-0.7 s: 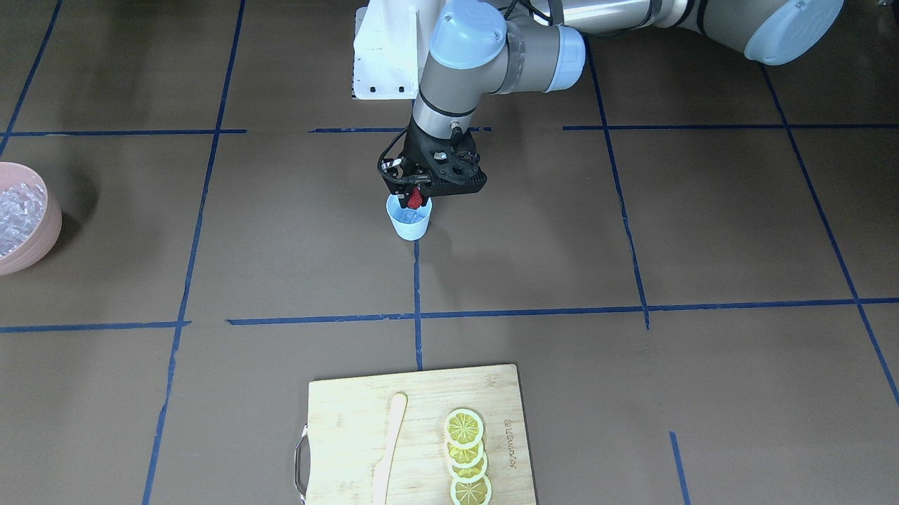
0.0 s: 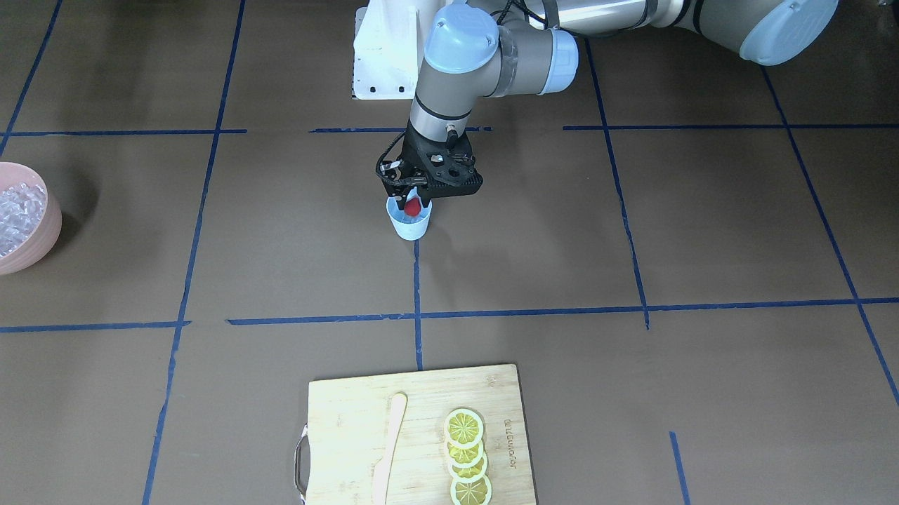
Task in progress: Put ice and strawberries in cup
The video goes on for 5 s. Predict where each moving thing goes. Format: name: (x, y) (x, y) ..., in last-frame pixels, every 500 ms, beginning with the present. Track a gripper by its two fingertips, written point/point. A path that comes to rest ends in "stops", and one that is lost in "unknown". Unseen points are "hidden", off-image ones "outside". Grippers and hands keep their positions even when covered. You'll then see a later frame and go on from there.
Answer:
robot's left gripper: (422, 205)/(402, 207) (426, 203)/(400, 205) (514, 179)/(485, 179) (723, 136)/(684, 129) outside outside outside outside outside outside outside

